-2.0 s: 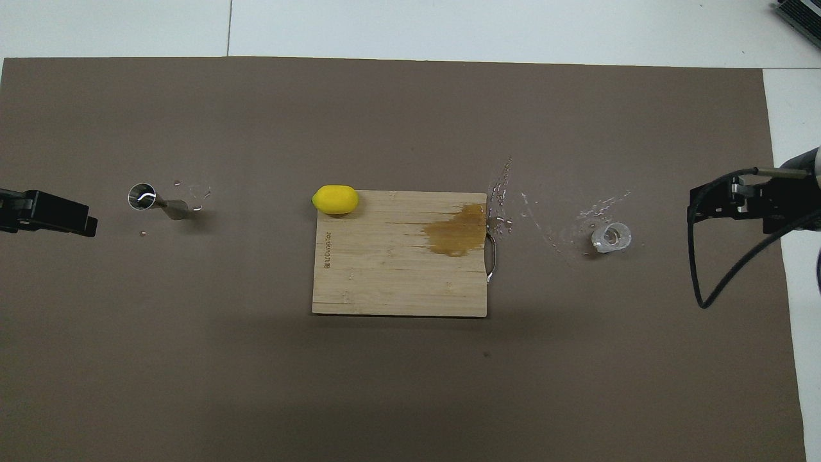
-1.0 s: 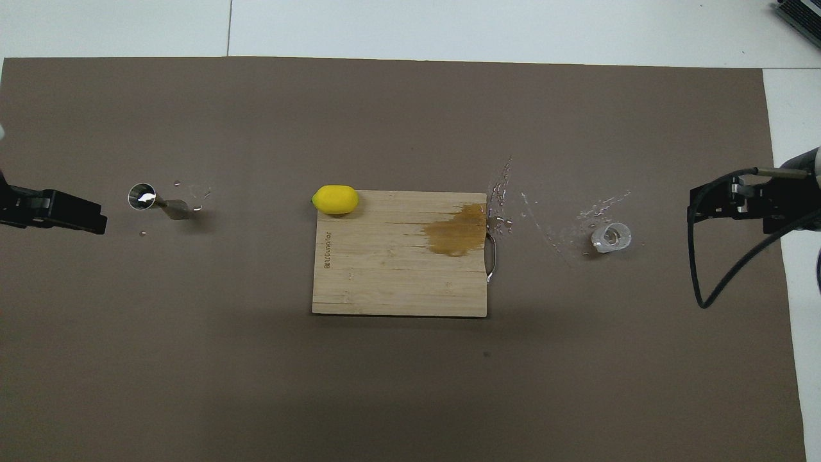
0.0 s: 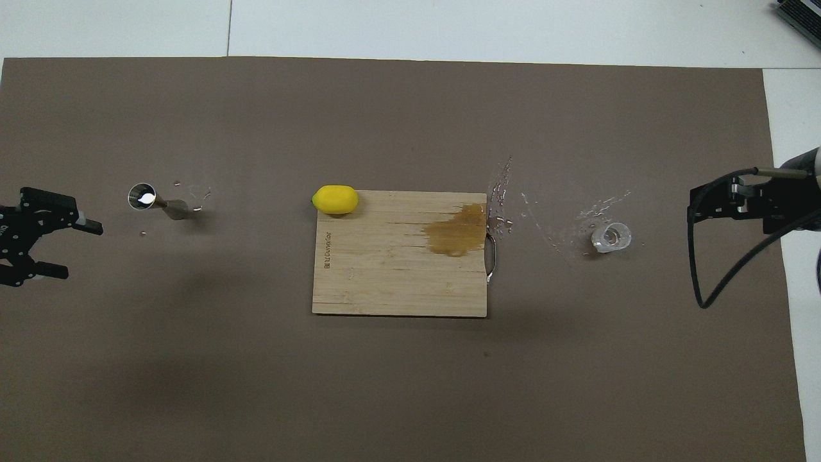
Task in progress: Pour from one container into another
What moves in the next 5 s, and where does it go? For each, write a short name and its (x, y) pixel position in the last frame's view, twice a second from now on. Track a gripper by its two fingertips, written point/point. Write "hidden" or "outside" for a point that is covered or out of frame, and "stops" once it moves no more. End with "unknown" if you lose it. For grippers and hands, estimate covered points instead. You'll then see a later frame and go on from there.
metal jigger: (156, 201) (156, 201) (156, 201) (156, 201) (156, 201) (156, 201) (156, 201) (157, 201) (158, 201) (162, 199) (212, 192)
robot's left gripper: (97, 229)/(65, 271) (95, 200)/(102, 255) (88, 193)/(117, 235) (106, 194)/(137, 230) (121, 189)/(154, 220) (120, 186)/(154, 214) (124, 185)/(157, 211) (131, 184)/(160, 207) (139, 185)/(160, 202) (141, 183)/(160, 198) (196, 170)/(210, 189)
robot's right gripper: (765, 224)/(693, 215) (765, 224)/(693, 215) (771, 225)/(698, 215) (769, 225)/(698, 215) (767, 224)/(695, 214) (756, 219)/(686, 204) (751, 223)/(682, 206) stops

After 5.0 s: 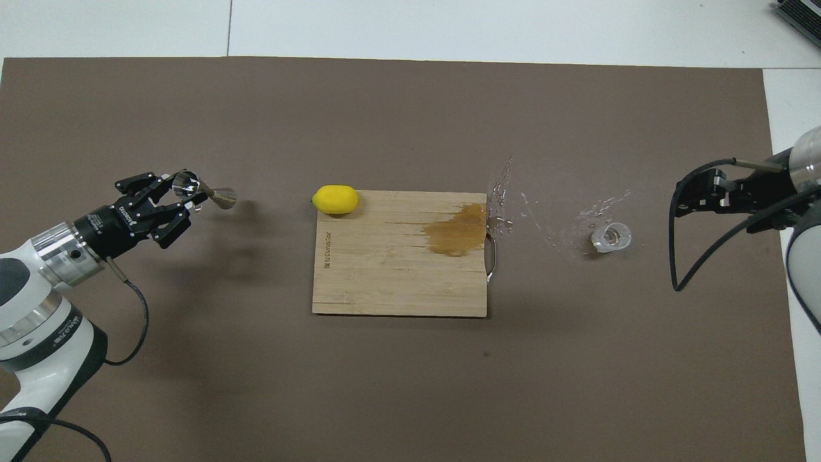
metal jigger: (203, 191) (319, 198) (403, 213) (438, 221) (458, 228) (460, 233) stops
robot's left gripper: (189, 172)/(204, 190) (312, 177)/(324, 202) (404, 197)/(420, 220) (446, 204)/(460, 227) (457, 210)/(469, 234) (461, 217)/(473, 241) (457, 218)/(471, 246) (450, 211)/(472, 256) (446, 191)/(469, 244) (319, 117)/(332, 175) (201, 42)/(204, 106)
robot's right gripper: (748, 224)/(680, 209) (748, 224)/(680, 209) (747, 230)/(680, 204) (719, 246)/(675, 197) (699, 252)/(679, 197) (668, 247)/(661, 198) (646, 255)/(642, 210) (623, 262)/(621, 219) (615, 265)/(613, 224) (607, 261)/(606, 222) (604, 253)/(603, 230)

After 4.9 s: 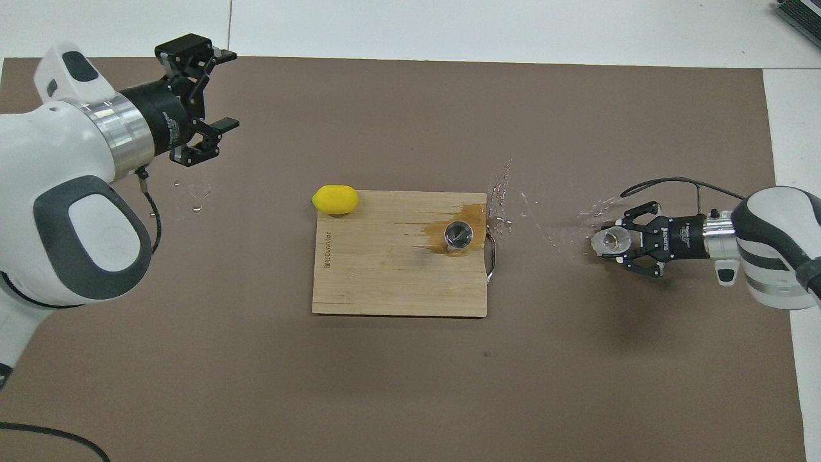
clear shot glass: (611, 241) (610, 233) (582, 224) (557, 219) (528, 213) (503, 209) (487, 211) (479, 215) (478, 216) (479, 215) (473, 218)
robot's left gripper: (227, 53)/(232, 116) (164, 90)/(128, 142) (128, 203)/(61, 208) (89, 228)/(13, 226) (99, 230)/(26, 230) (99, 238)/(25, 239) (90, 241)/(15, 243) stops
robot's right gripper: (604, 253)/(603, 230) (605, 248)/(605, 224) (574, 237)/(573, 211) (551, 236)/(550, 210) (519, 227)/(519, 200) (505, 226)/(506, 199) (488, 228)/(489, 201) (487, 229)/(488, 202) (486, 230)/(485, 203) (492, 224)/(490, 197) (483, 227)/(478, 200)

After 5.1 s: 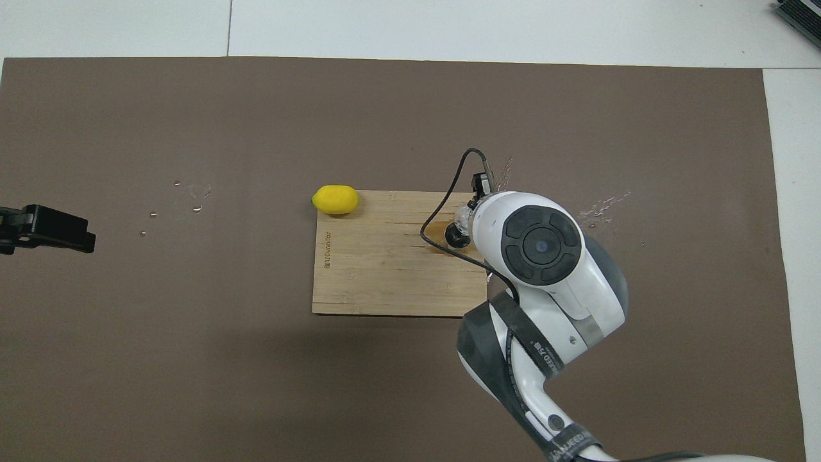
clear shot glass: (471, 219) (470, 223) (470, 224) (468, 227) (468, 227) (472, 225) (493, 215) (551, 212) (588, 219) (604, 227) (611, 232)
robot's right gripper: (485, 226)/(480, 199) (491, 227)/(484, 201) (496, 227)/(486, 201) (487, 235)/(480, 208) (486, 236)/(481, 208) (485, 237)/(483, 209) (497, 229)/(499, 202) (548, 228)/(550, 202) (586, 233)/(587, 208) (606, 246)/(605, 223) (612, 254)/(611, 210)

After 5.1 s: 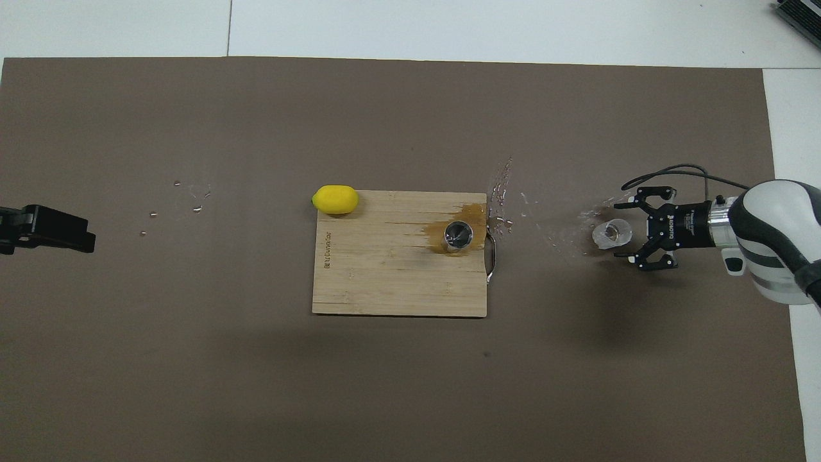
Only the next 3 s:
robot's right gripper: (616, 252)/(616, 208) (650, 255)/(642, 208) (620, 267)/(583, 233) (669, 241)/(615, 221) (735, 212)/(668, 200) (763, 217)/(691, 210) (754, 230)/(683, 224)

